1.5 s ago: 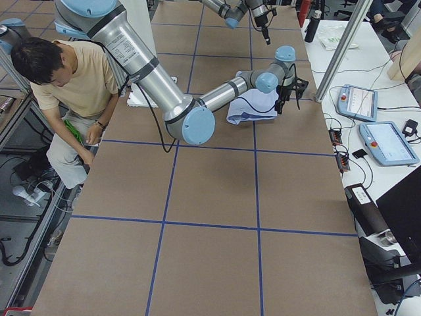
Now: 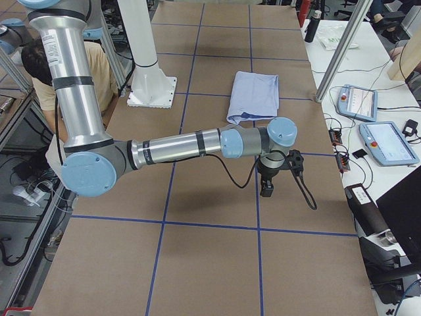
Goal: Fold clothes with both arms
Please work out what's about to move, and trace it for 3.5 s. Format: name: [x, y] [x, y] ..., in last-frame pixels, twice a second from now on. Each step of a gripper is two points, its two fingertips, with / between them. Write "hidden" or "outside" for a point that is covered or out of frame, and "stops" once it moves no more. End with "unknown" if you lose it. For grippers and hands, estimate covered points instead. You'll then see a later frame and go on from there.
robot's left gripper: outside outside outside outside/[244, 1] stops
robot's right gripper: [261, 173]/[263, 194] [251, 175]/[254, 196] [241, 185]/[244, 207] [236, 186]/[238, 208] [232, 191]/[233, 212] [230, 191]/[231, 213] [231, 186]/[232, 208] [232, 185]/[233, 207]

